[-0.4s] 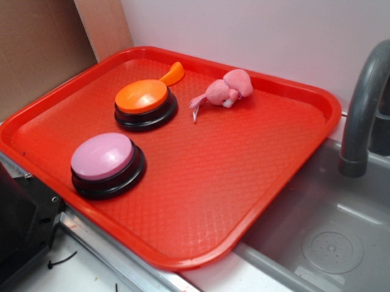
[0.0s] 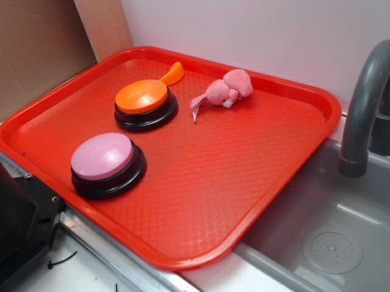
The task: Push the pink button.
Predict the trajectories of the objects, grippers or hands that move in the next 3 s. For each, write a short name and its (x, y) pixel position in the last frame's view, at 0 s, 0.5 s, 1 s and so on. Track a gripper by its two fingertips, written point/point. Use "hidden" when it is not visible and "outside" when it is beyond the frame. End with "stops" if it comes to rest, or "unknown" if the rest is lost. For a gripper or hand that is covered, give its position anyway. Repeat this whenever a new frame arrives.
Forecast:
robot's right gripper: outside (70, 82)/(99, 100) (106, 125)/(132, 149) (114, 140)/(138, 167) (101, 122)/(126, 149) (88, 93)/(114, 119) (82, 81)/(109, 106)

